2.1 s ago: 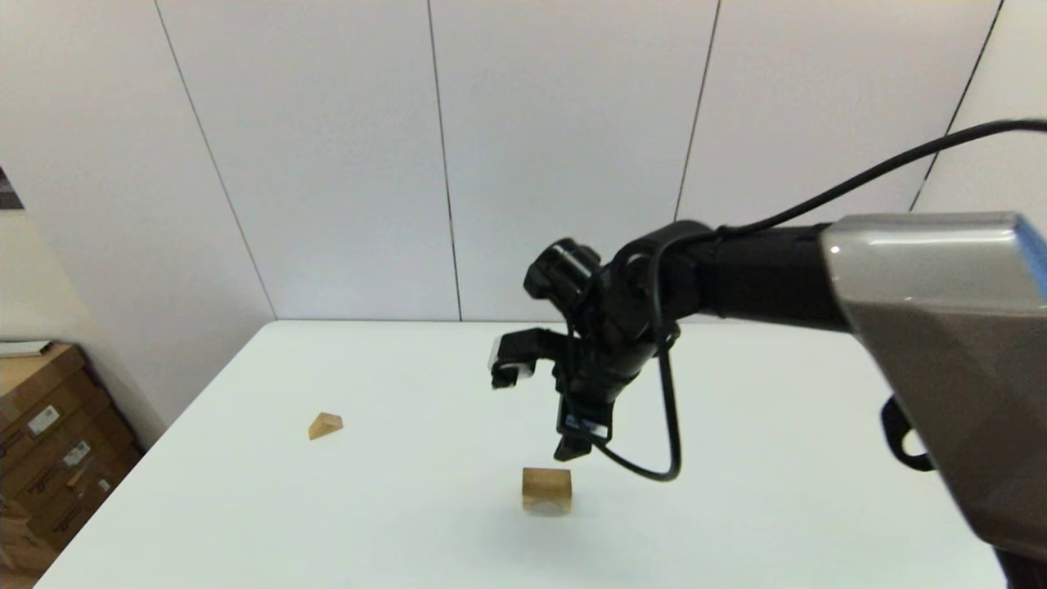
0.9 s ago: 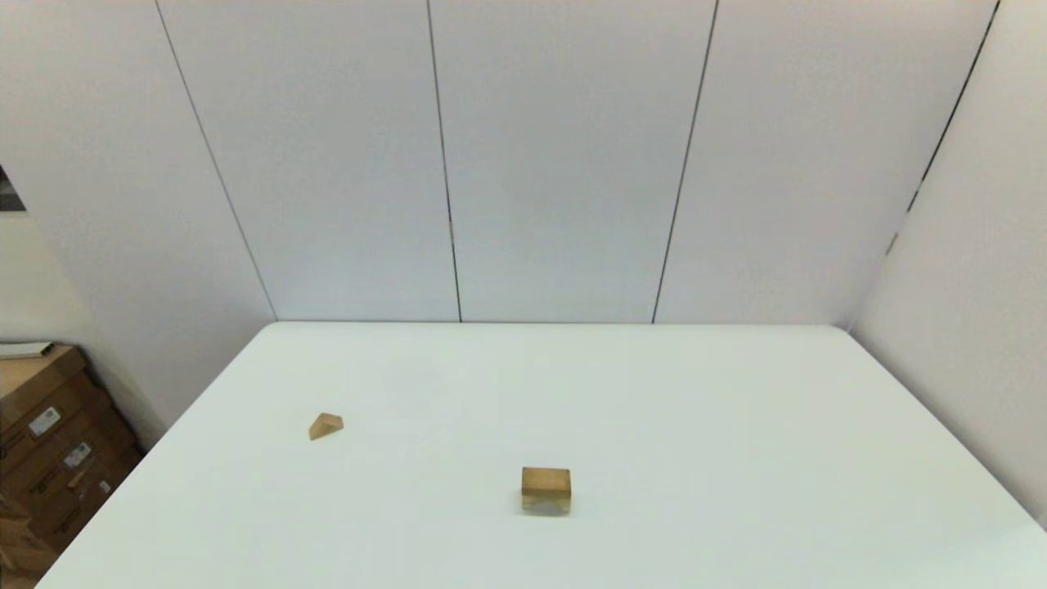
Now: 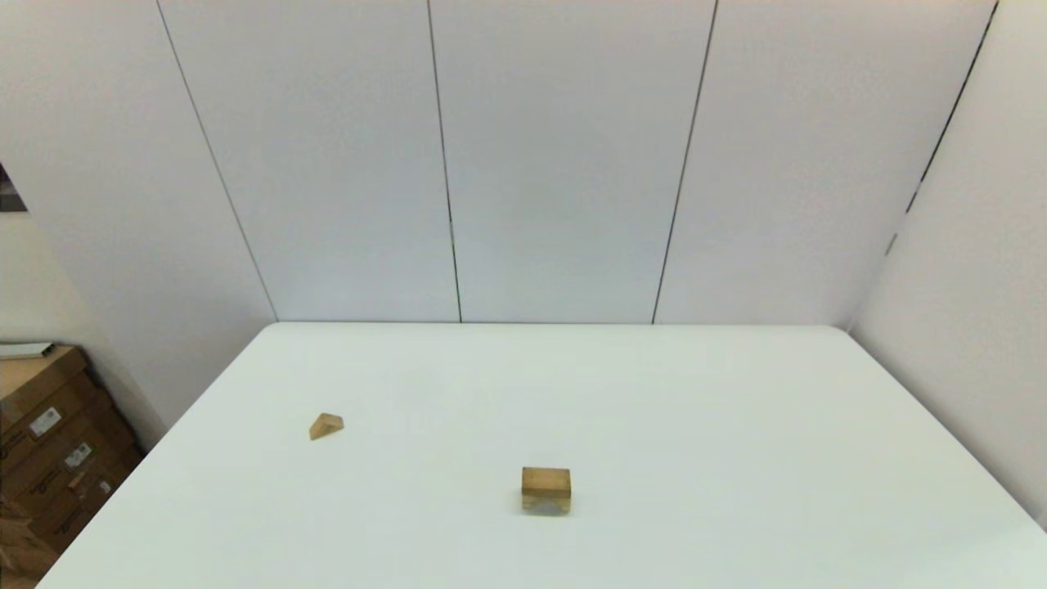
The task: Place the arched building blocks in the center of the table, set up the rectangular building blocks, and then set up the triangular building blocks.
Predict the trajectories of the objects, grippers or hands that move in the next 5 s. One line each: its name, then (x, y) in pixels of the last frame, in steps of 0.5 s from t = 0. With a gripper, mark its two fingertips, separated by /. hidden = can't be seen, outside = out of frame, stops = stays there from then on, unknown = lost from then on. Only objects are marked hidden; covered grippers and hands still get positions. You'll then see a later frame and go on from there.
robot's left gripper: outside outside outside outside outside outside outside outside/(65, 581) (1, 378)/(124, 375) (81, 353)/(167, 375) (166, 364)/(213, 398)

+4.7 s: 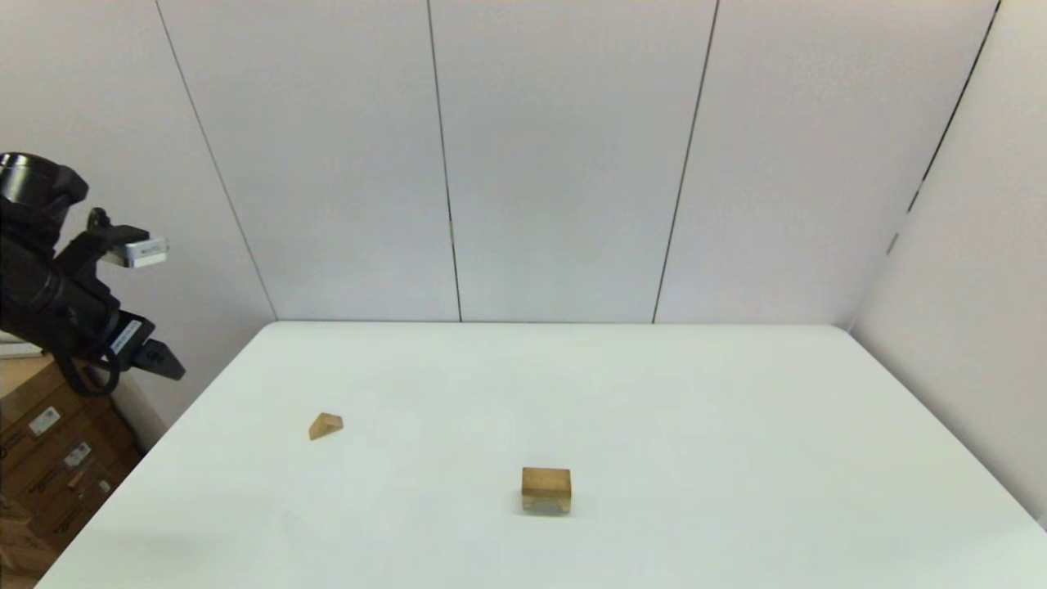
robot's left gripper: (111, 354)/(184, 378) (182, 371)/(218, 408) (208, 381)/(224, 424) (246, 387)/(255, 432) (275, 388)/(280, 435) (287, 394)/(297, 439) (307, 399)/(321, 440) (310, 405)/(323, 446) (318, 404)/(331, 445) stops

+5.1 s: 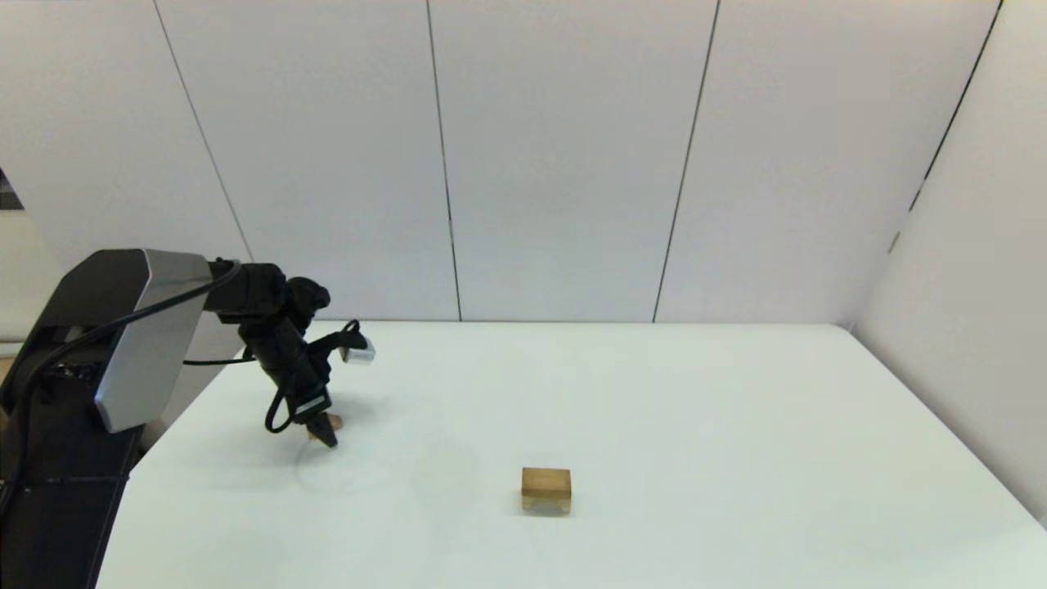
triangular wooden block: (326, 425) (326, 425) (326, 425) (326, 425) (326, 425) (326, 425) (326, 425) (326, 425) (326, 425) (322, 422) (324, 388)
robot's left gripper: (321, 401)/(334, 443) (314, 400)/(328, 442) (315, 400)/(328, 441) (314, 400)/(328, 441) (311, 399)/(325, 441) (311, 403)/(324, 445) (314, 406)/(327, 448) (317, 408)/(330, 449) (319, 414)/(327, 440) (321, 419)/(323, 428) (323, 385)/(326, 394)

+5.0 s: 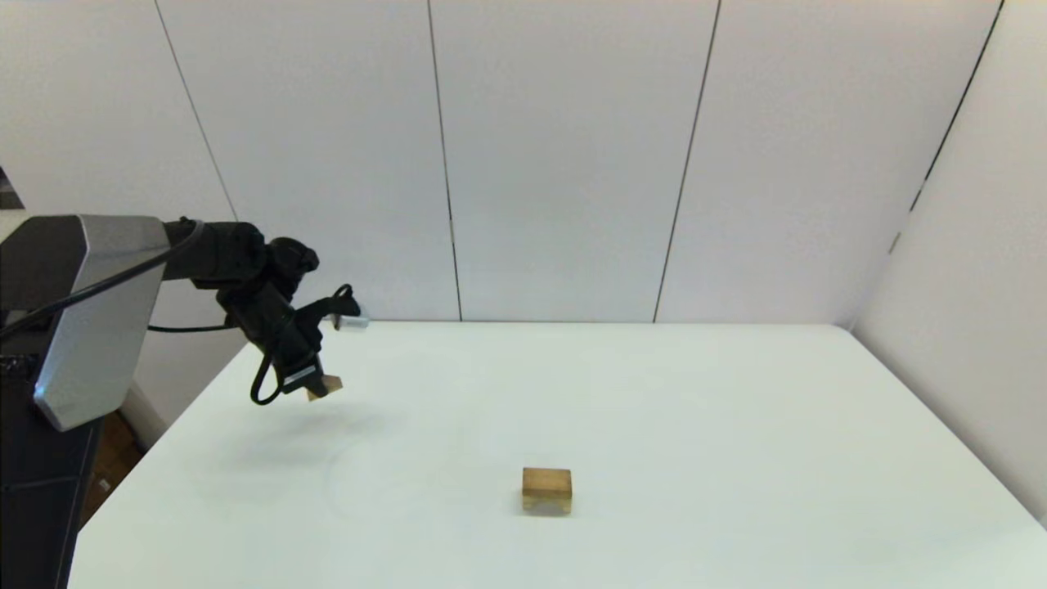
triangular wooden block: (324, 388) (393, 371) (448, 405) (503, 443) (553, 478) (547, 471) (533, 461) (537, 467) (541, 473) stops
robot's left gripper: (323, 385)/(326, 394) (389, 367)/(389, 379) (465, 397)/(463, 412) (519, 448)/(517, 465) (546, 470)/(545, 487) (540, 461)/(538, 477) (526, 453)/(525, 468) (529, 458)/(529, 474) (540, 467)/(540, 483) stops

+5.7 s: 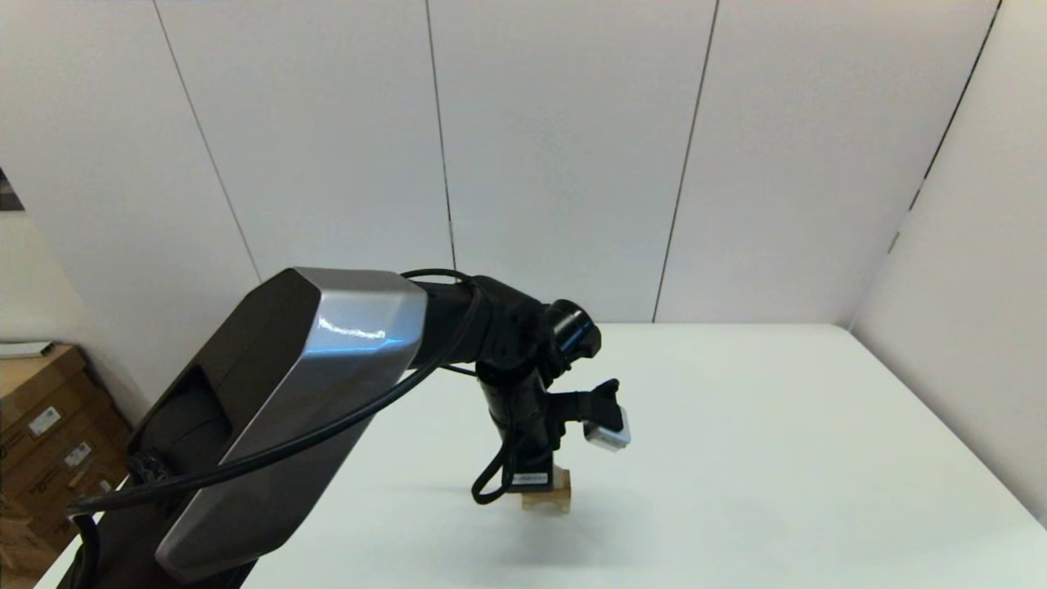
robot's left gripper: (537, 468)/(538, 484) (538, 468)/(538, 483) (540, 467)/(540, 482) (541, 468)/(541, 484) (540, 468)/(540, 483) (540, 457)/(541, 499) (539, 405)/(545, 466) (407, 251)/(446, 310) (56, 209)/(156, 279) outside outside

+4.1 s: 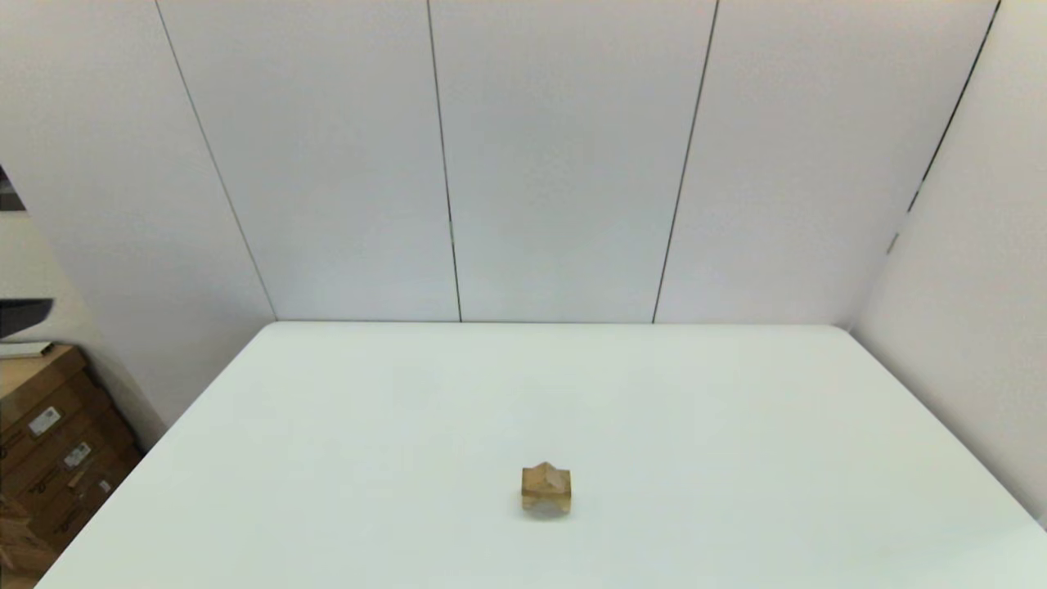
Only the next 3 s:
robot's left gripper: outside/(51, 310) outside outside outside outside outside outside

